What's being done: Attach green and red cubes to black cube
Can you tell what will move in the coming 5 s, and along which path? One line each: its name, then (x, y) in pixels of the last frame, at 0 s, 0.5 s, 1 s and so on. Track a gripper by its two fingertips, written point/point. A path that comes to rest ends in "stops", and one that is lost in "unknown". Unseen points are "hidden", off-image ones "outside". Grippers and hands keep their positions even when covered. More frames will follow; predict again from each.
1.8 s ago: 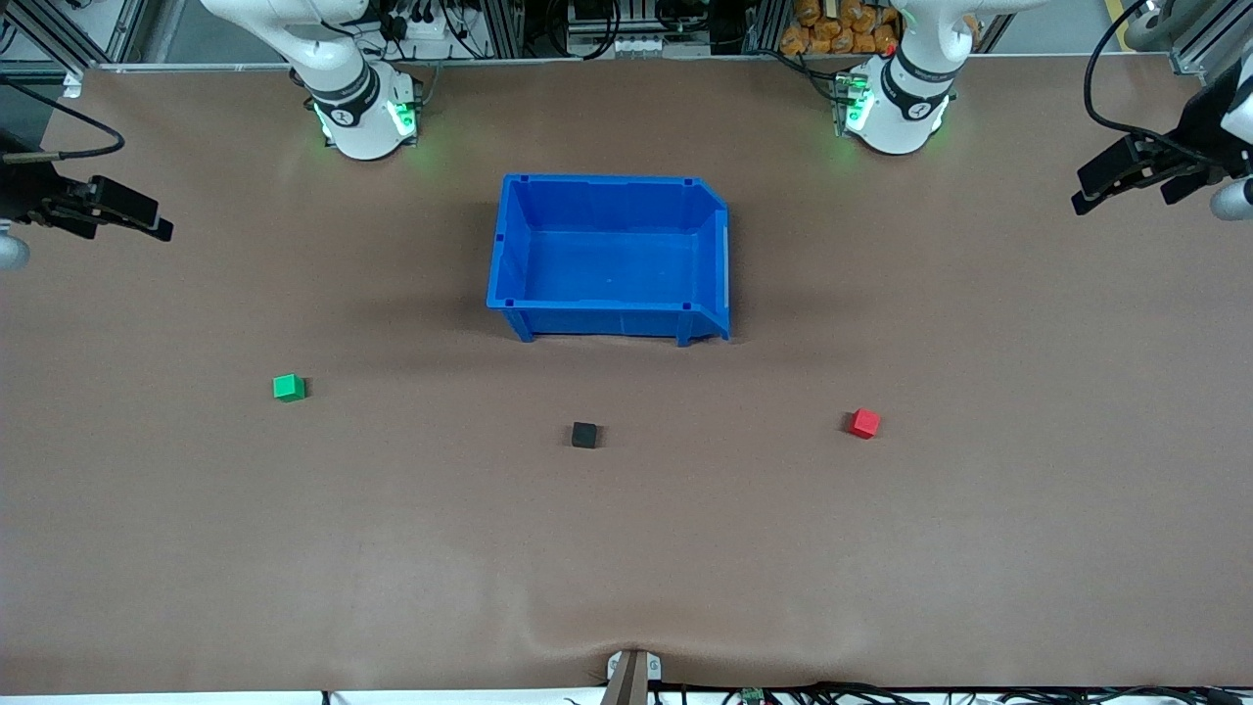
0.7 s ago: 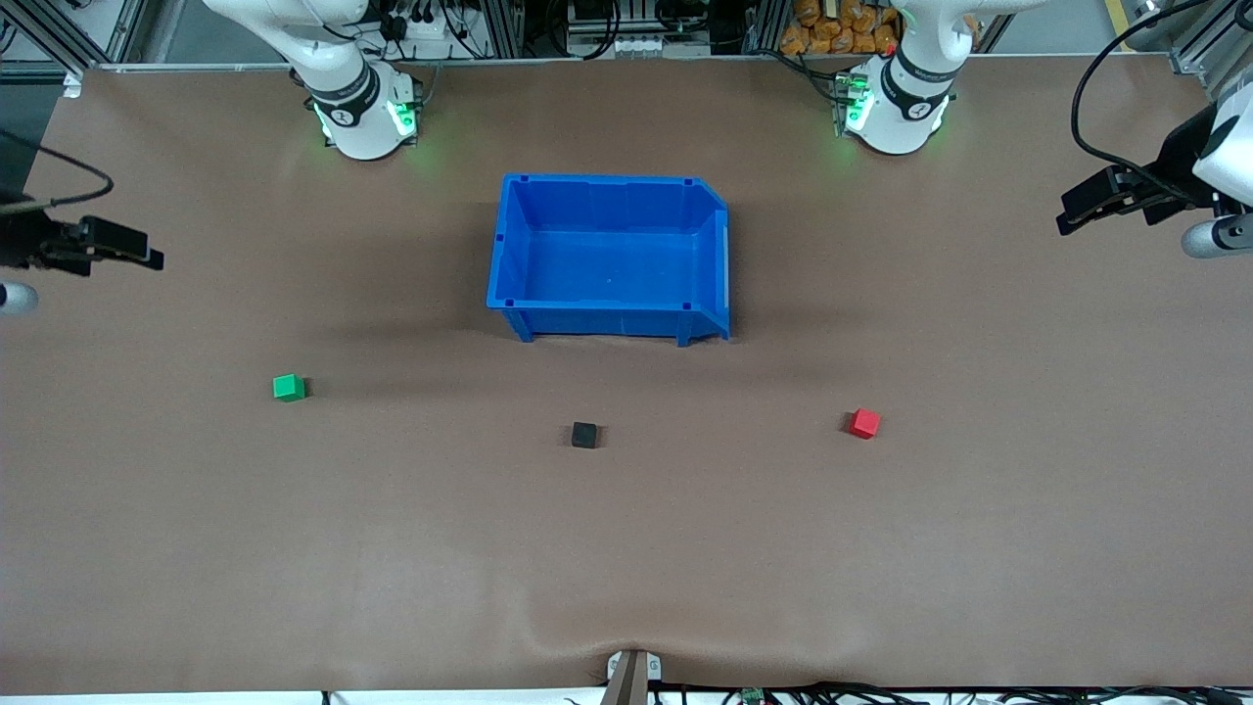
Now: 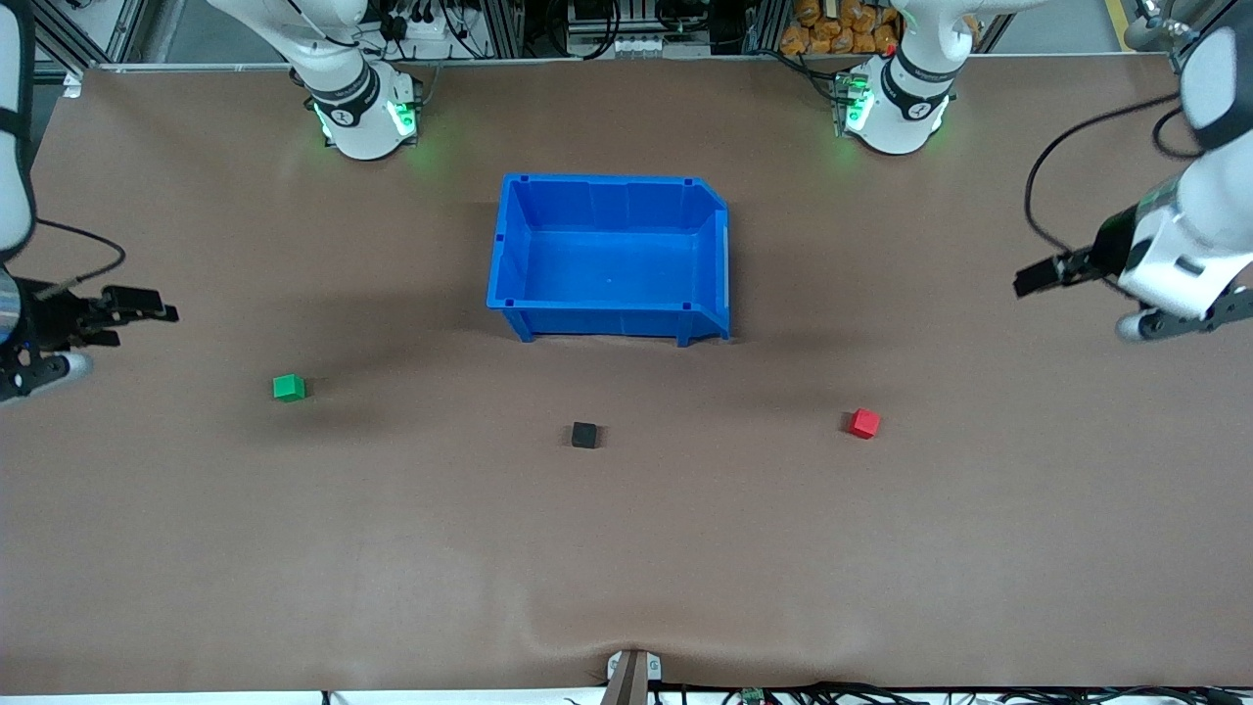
green cube: (290, 388) (290, 388) (290, 388) (290, 388) (290, 388) (291, 388) (289, 392) (271, 405) (276, 415) (344, 407) (412, 396)
red cube: (863, 423) (863, 423) (863, 423) (863, 423) (863, 423) (862, 423) (823, 430) (747, 438) (666, 443) (620, 440) (602, 437)
robot's left gripper: (1026, 292)/(1096, 275) (967, 370)/(1016, 338) (891, 420)/(923, 377) (866, 438)/(890, 395) (874, 445)/(890, 408) (870, 441)/(881, 412) (835, 443)/(840, 422) (773, 452)/(774, 430) (664, 459)/(666, 437) (628, 450)/(630, 430) (614, 450)/(617, 431)
robot's right gripper: (118, 334)/(173, 312) (171, 375)/(223, 363) (234, 402)/(284, 391) (247, 395)/(296, 384) (252, 391)/(300, 380) (270, 384)/(306, 375) (280, 381)/(299, 373) (261, 398)/(279, 385) (246, 421)/(259, 400) (336, 409)/(344, 387) (406, 405)/(414, 383)

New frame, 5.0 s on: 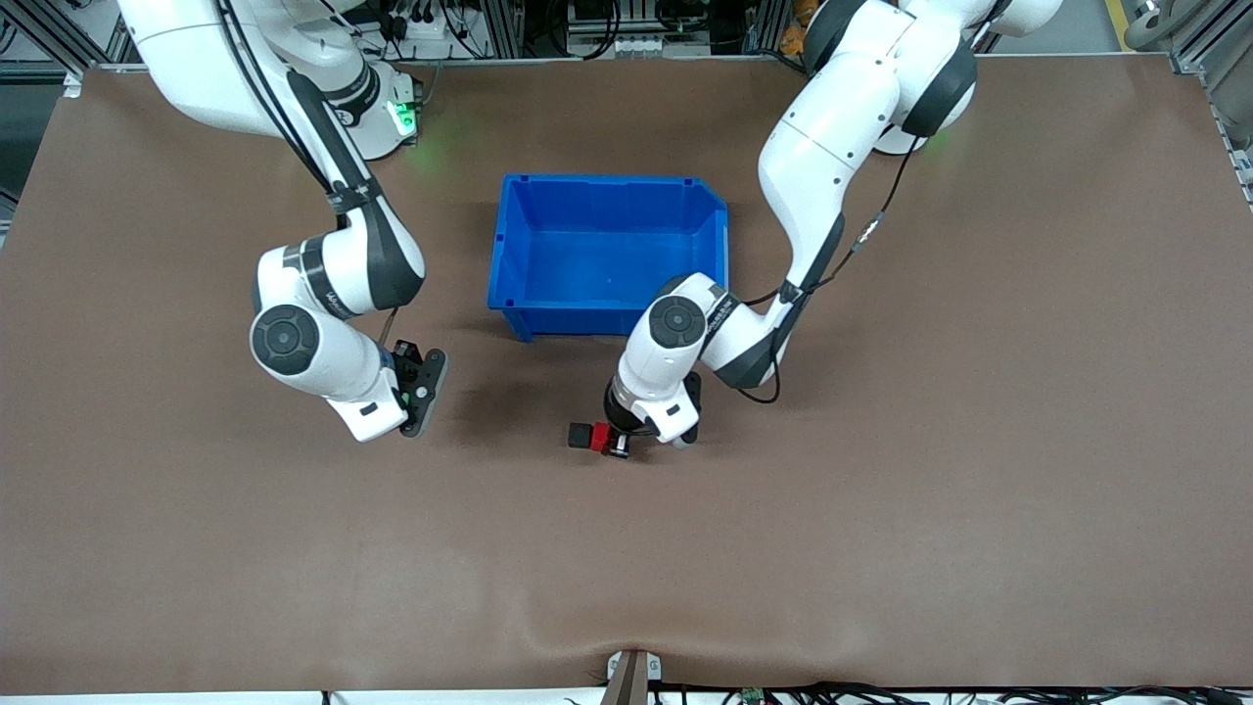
green cube: (417, 396) (441, 407) (499, 409) hidden hidden hidden hidden hidden hidden (566, 413) (566, 413)
robot's left gripper: (612, 449)/(615, 430) (612, 446)/(614, 427) (619, 433)/(620, 413) (624, 439)/(629, 389) (721, 464)/(734, 404) (863, 427)/(890, 363) (993, 374)/(1045, 324) (1071, 313)/(1140, 282) (1060, 230)/(1134, 209) (1055, 218)/(1133, 201) (1053, 220)/(1131, 203)
robot's right gripper: (409, 406)/(417, 383) (431, 418)/(438, 396) (490, 428)/(497, 406) (523, 434)/(528, 413) (537, 433)/(542, 412) (550, 426)/(555, 405) (553, 424)/(558, 403) (558, 431)/(567, 390) (537, 442)/(555, 392) (435, 444)/(472, 393) (244, 409)/(301, 361)

